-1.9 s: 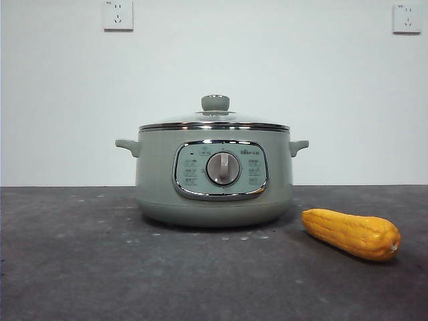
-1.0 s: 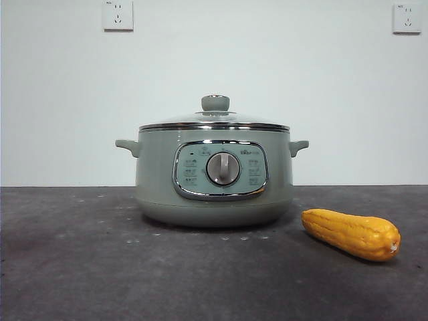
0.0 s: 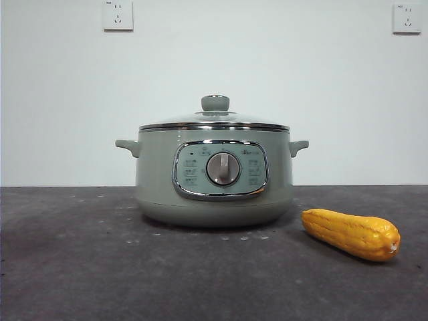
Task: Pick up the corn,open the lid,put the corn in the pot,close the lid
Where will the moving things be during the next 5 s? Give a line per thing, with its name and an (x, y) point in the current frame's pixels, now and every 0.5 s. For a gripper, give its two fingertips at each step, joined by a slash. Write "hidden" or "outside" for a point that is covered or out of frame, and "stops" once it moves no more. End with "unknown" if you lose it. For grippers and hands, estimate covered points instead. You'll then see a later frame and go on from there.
yellow corn cob: (352, 234) (352, 234) (352, 234) (352, 234) (352, 234) (354, 234) (366, 158) (397, 32) hidden hidden hidden
left gripper: outside outside outside outside outside outside (18, 8)/(50, 0) (90, 15)/(125, 7) (185, 70)/(223, 53) (195, 95)/(230, 85) (202, 110)/(232, 106)
right gripper: outside outside outside (354, 76)/(417, 112) (338, 181)/(395, 190) (340, 237)/(381, 230) (359, 160)/(392, 153) (396, 31)/(427, 28) outside outside outside

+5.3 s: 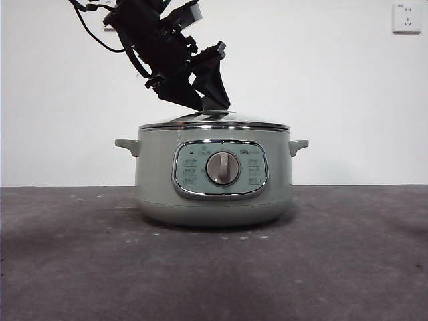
yellow corn cob: hidden hidden (384, 7) (260, 47) (217, 108) hidden hidden hidden hidden hidden hidden
glass pot lid with knob: (215, 118) (196, 77) (166, 26) (103, 3) (59, 1) hidden hidden (76, 4) (118, 20) (181, 65) (207, 104)
left gripper: (204, 110)/(229, 108) (184, 63)/(210, 60) (160, 8)/(189, 4) outside outside outside outside outside outside (170, 44)/(199, 42) (196, 90)/(223, 89)
right gripper: outside outside outside (251, 44)/(282, 49) (208, 117)/(234, 119) (200, 156)/(232, 160) (199, 112)/(239, 121) (205, 31)/(242, 46) outside outside outside

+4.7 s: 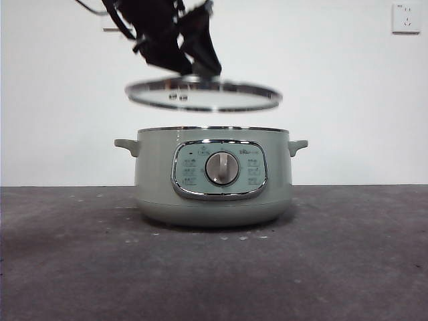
glass pot lid with knob: (204, 92) (209, 114) (214, 118) stops
left gripper: (193, 73)/(220, 73) (199, 104)/(225, 102) (203, 109)/(229, 107) (204, 110)/(229, 108) (192, 90)/(221, 81) outside outside outside outside outside outside

